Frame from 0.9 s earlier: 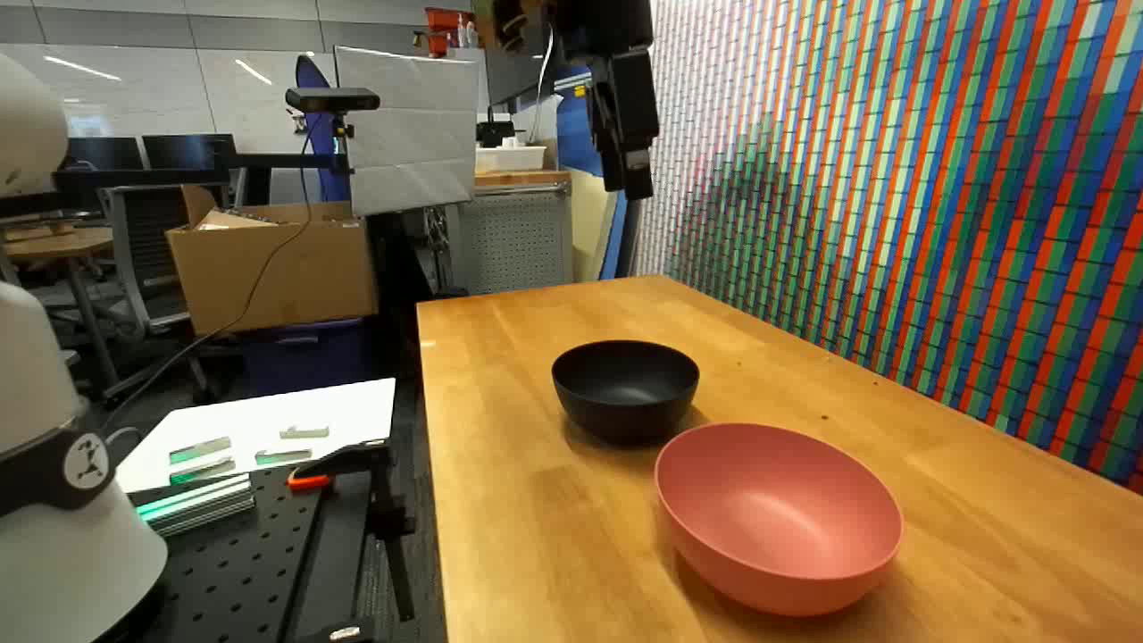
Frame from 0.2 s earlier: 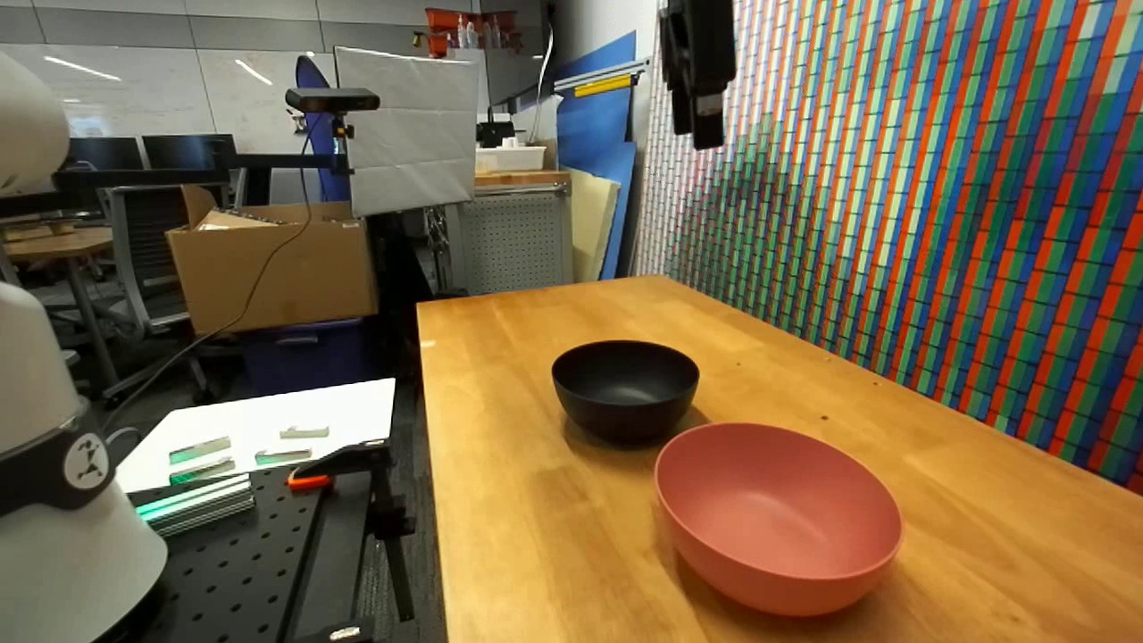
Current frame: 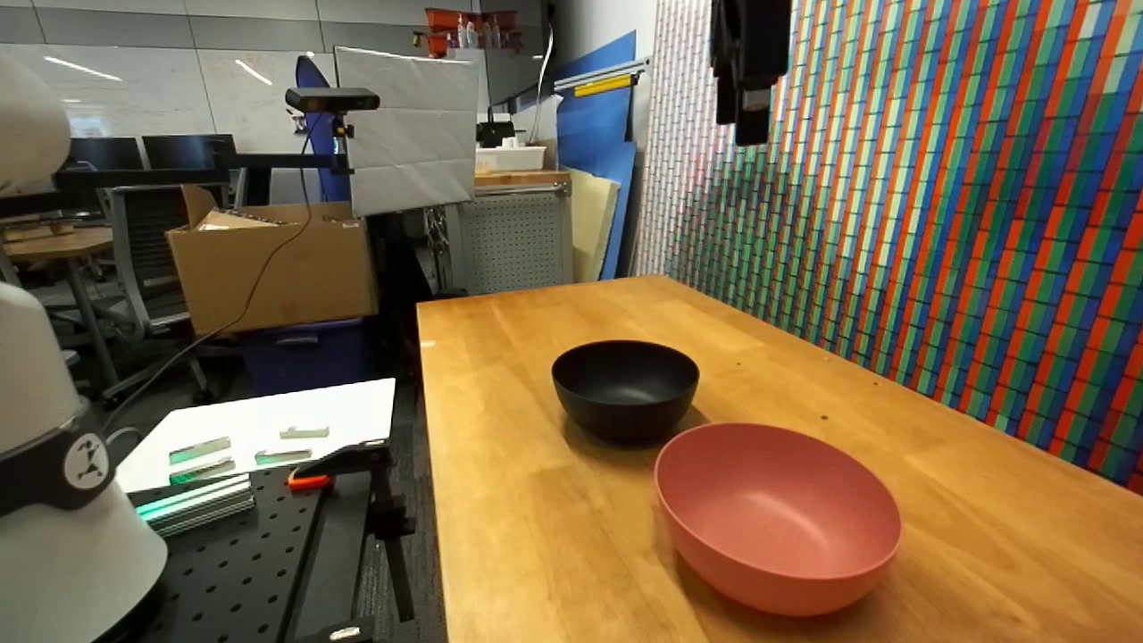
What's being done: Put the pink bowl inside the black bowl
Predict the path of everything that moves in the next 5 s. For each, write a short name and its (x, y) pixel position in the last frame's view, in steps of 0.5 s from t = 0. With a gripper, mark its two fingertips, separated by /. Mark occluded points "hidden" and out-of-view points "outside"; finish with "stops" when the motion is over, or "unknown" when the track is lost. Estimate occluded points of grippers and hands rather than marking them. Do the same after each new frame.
pink bowl: (779, 518) (779, 518) (779, 518) (779, 518) (779, 501) (779, 480) (749, 429) (705, 362) (661, 295) (653, 331) (637, 350)
gripper: (752, 144)/(730, 127) (761, 306)/(745, 270) (773, 413)/(758, 367) (774, 455)/(762, 406) (760, 470)/(756, 446) (773, 433)/(772, 430) (722, 315)/(721, 313) (671, 220)/(670, 219) (635, 248)/(634, 247) (628, 306)/(626, 305) (610, 316)/(608, 315)

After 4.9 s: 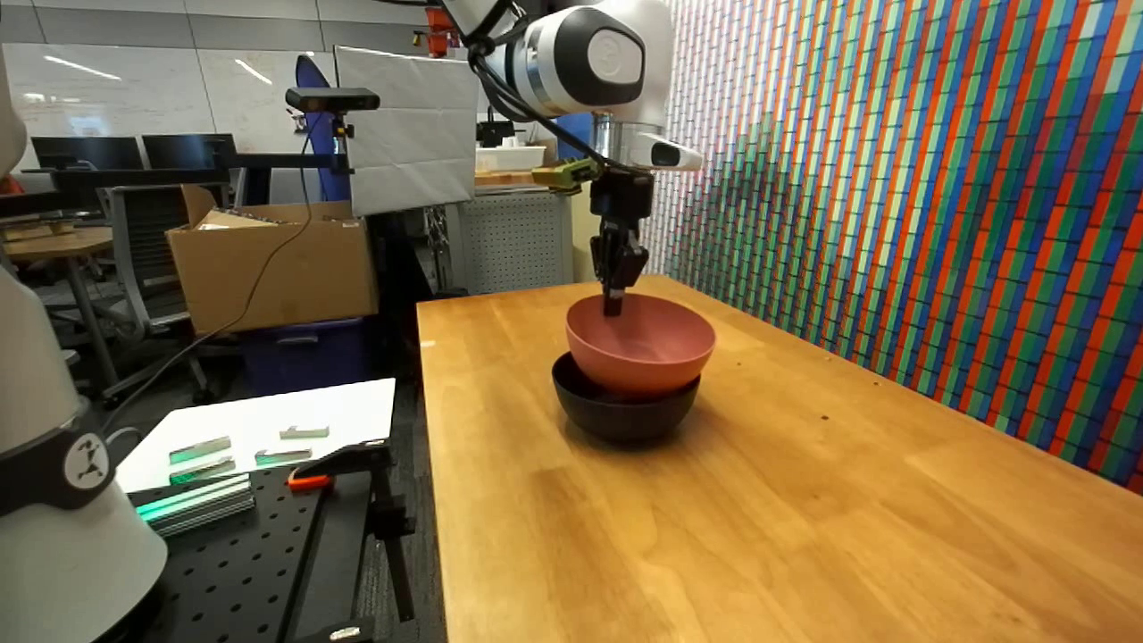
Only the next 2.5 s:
pink bowl: (639, 347) (632, 360) (625, 372) stops
gripper: (613, 316)/(612, 315) (608, 324)/(604, 321) (619, 323)/(598, 312) (618, 271)/(598, 254) (639, 200)/(621, 188) (686, 155)/(667, 148)

